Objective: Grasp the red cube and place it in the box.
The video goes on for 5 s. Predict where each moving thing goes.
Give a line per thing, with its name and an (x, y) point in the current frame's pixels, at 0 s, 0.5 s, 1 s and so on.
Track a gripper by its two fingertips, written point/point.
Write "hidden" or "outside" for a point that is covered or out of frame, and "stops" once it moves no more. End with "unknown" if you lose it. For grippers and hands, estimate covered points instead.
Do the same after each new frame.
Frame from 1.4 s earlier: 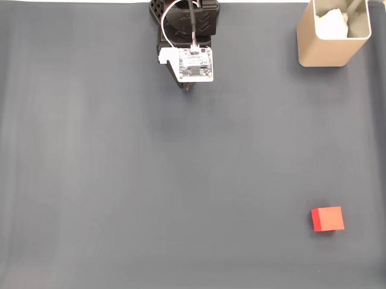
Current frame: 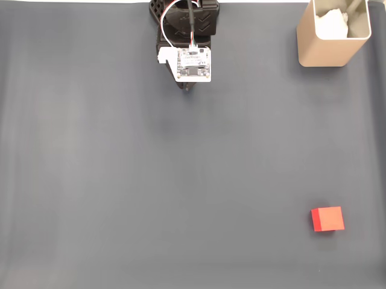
black robot gripper: (182, 88)/(188, 89) (184, 95)/(191, 97) (187, 103)/(194, 104) (189, 110)/(197, 111) (208, 117)/(216, 117) (227, 123)/(235, 123) (254, 133)/(263, 132) (284, 143)/(293, 141) (313, 153)/(324, 149) (320, 175)/(334, 170) (317, 199)/(338, 187)

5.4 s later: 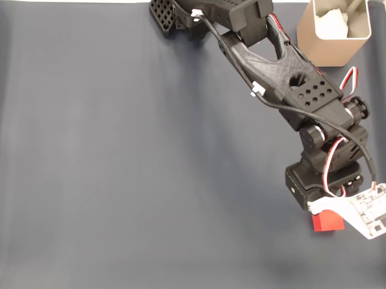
red cube: (327, 219) (327, 219) (327, 219) (328, 218) (330, 217) (330, 209) (329, 202) (333, 180) (344, 135) (354, 79) (355, 35)
black robot gripper: (311, 211)/(341, 194) (311, 218)/(341, 201) (312, 223)/(341, 206) (314, 226)/(341, 209) (316, 225)/(340, 209) (316, 218)/(340, 202) (316, 211)/(340, 195) (322, 190)/(343, 172) (337, 147)/(351, 125) (352, 90)/(356, 66) (356, 46)/(354, 23)

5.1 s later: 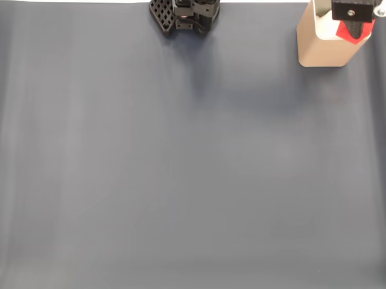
red cube: (355, 27) (352, 10) (362, 2) (363, 4) (352, 13) (329, 31) (332, 33) (332, 33) hidden hidden (332, 33)
black robot gripper: (356, 39)/(353, 15) (353, 20)/(350, 0) (367, 11)/(353, 0) (367, 13)/(341, 0) (363, 13)/(335, 0) (362, 13)/(333, 0) (362, 13)/(333, 0) (361, 17)/(332, 1) (329, 61)/(317, 50) (297, 106)/(301, 100) (223, 129)/(232, 128)

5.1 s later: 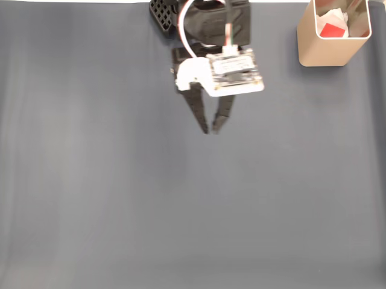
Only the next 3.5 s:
black robot gripper: (206, 133)/(215, 132) (180, 121)/(188, 122) (183, 115)/(191, 116) (186, 108)/(193, 109) (185, 98)/(192, 99) (185, 88)/(191, 89) stops

